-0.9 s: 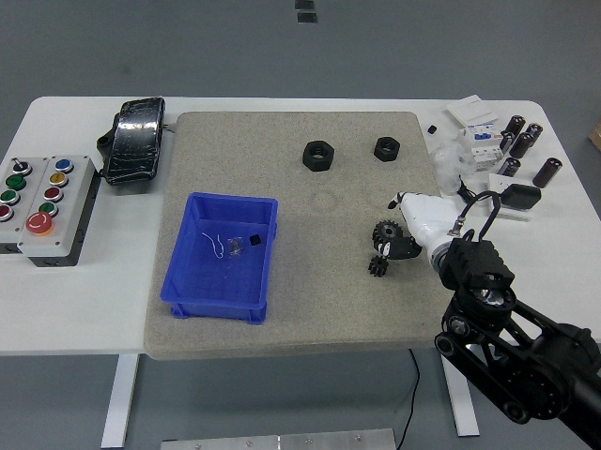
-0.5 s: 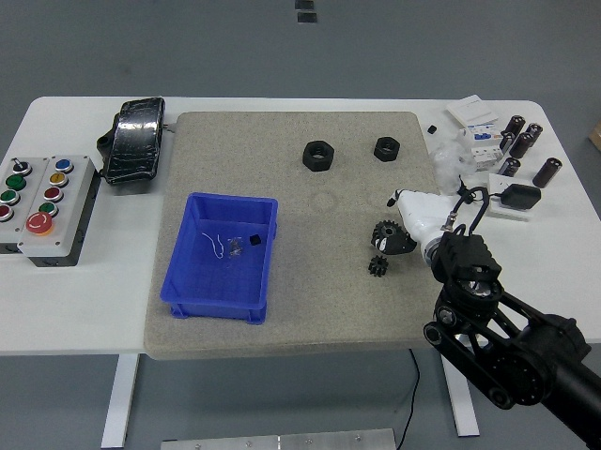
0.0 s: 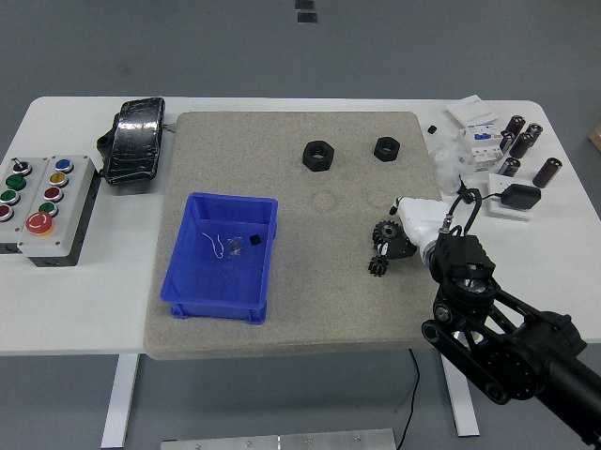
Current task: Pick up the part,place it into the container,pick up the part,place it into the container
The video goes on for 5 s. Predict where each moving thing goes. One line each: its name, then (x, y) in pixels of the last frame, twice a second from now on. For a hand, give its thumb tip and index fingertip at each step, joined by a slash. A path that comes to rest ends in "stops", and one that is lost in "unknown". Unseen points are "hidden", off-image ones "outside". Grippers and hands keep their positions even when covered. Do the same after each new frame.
large black gear: (387, 235) (389, 232) (295, 223) (232, 235) (225, 261) (226, 274) (219, 288) stops
white and black robot hand: (377, 247)/(391, 213) (380, 243)/(389, 217) (290, 241)/(290, 207) (234, 254)/(225, 216) (234, 276)/(218, 240) (242, 268)/(224, 220) (296, 236)/(290, 171) (366, 259)/(371, 205) (365, 277)/(371, 237) (369, 272)/(371, 246) (368, 269)/(373, 256)

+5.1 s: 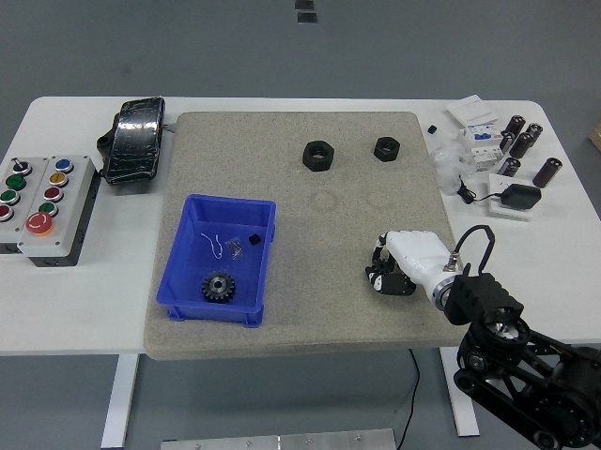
small black gear: (381, 266) (377, 261) (271, 249) hidden hidden (246, 279) stops
white and black robot hand: (367, 269)/(374, 259) (363, 261)/(373, 254) (259, 257)/(263, 241) (215, 266)/(208, 238) (234, 250)/(226, 217) (286, 179)/(290, 150) (409, 162)/(416, 157) (450, 155)/(453, 147) (470, 148)/(472, 140) (485, 140)/(485, 135) (472, 152)/(479, 146)

